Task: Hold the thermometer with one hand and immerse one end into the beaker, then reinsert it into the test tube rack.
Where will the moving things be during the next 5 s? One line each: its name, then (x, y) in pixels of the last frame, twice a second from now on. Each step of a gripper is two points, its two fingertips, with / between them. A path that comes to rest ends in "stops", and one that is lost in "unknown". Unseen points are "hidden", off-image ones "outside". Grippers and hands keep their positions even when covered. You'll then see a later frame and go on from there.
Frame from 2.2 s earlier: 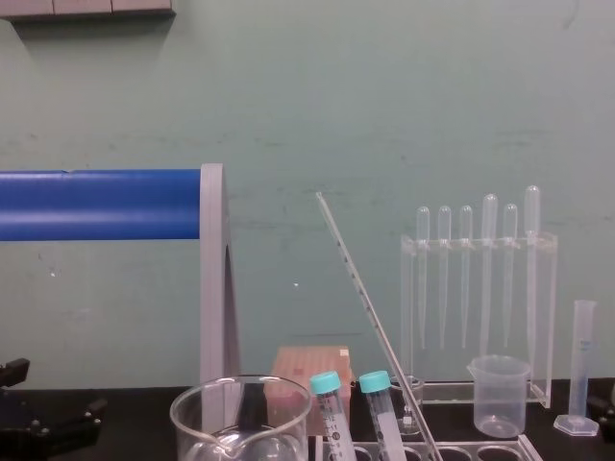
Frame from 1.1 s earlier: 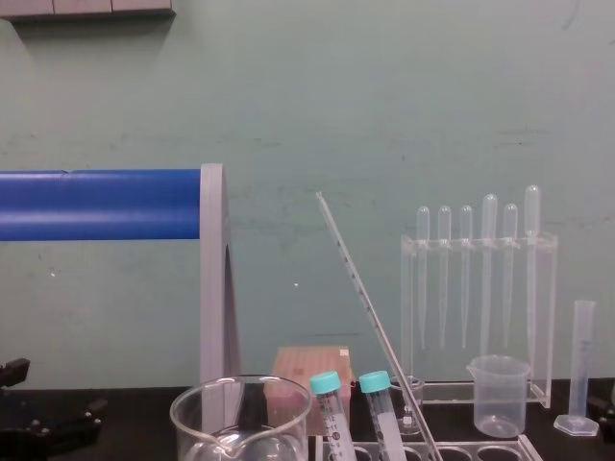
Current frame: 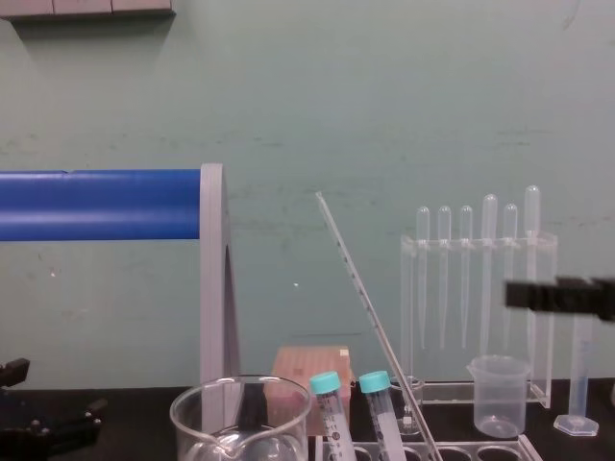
glass thermometer: (389, 352) (389, 352) (389, 352) (389, 352) (391, 352) (397, 355) (399, 351) (396, 336) (394, 305) (391, 269) (397, 163)
right gripper: (508, 294)/(559, 286) (386, 242)/(421, 240) (327, 270)/(365, 267) (304, 282)/(344, 277) (309, 282)/(343, 277) (321, 280)/(339, 278) (327, 269)/(336, 268) (324, 243)/(333, 243) (322, 202)/(332, 203) (321, 157)/(331, 158) (339, 20)/(349, 25)

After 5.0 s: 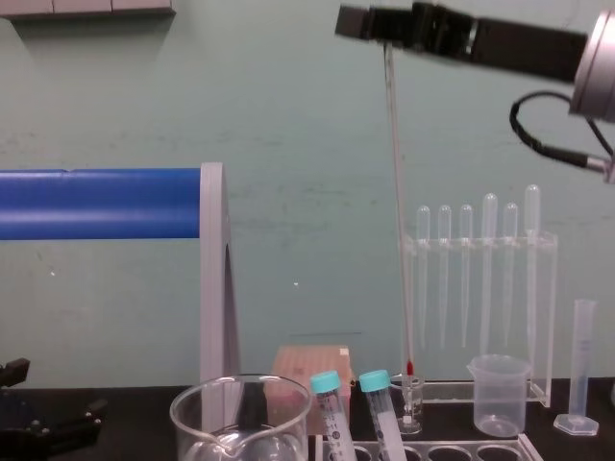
glass thermometer: (397, 163) (330, 129) (277, 135) (246, 201) (216, 267) (211, 286) (213, 293) stops
right gripper: (339, 20)/(349, 25) outside outside outside (148, 190)/(159, 188) (151, 196)/(161, 193) (154, 203)/(164, 200) (155, 200)/(165, 198) (152, 199)/(162, 196) stops

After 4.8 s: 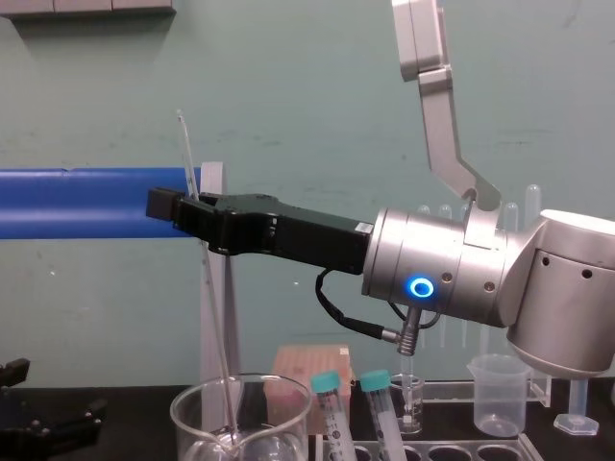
glass thermometer: (211, 292) (213, 294) (213, 293) (212, 293) (210, 294) (211, 295) (211, 297) (211, 296) (211, 296) (222, 196) (352, 113)
right gripper: (150, 203)/(160, 200) (152, 205)/(162, 202) (151, 205)/(162, 202) (150, 205)/(160, 202) (148, 206)/(159, 203) (148, 208)/(159, 205) (149, 208)/(159, 206) (148, 208)/(159, 206) (149, 208)/(160, 206) (165, 56)/(175, 60) outside

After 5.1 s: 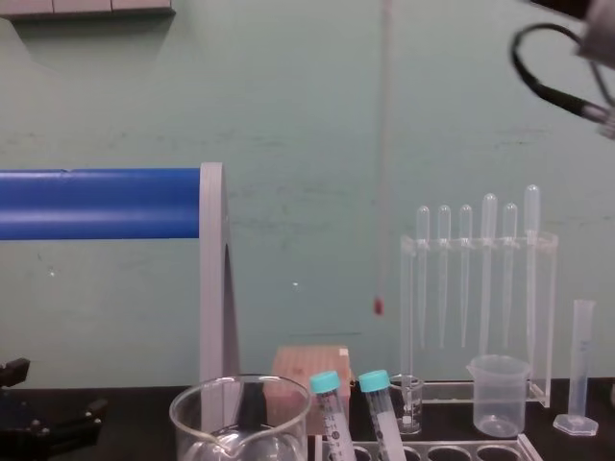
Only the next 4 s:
glass thermometer: (384, 97) (460, 205) (445, 247) (430, 290) (423, 319) (421, 326) (411, 331) (397, 339) (384, 348)
right gripper: outside (406, 25)/(414, 30) (387, 100)/(395, 102) (368, 175)/(377, 174) (357, 221)/(366, 218) (351, 231)/(363, 226) (386, 251)/(411, 243) (450, 286)/(491, 274) (514, 321)/(571, 306)

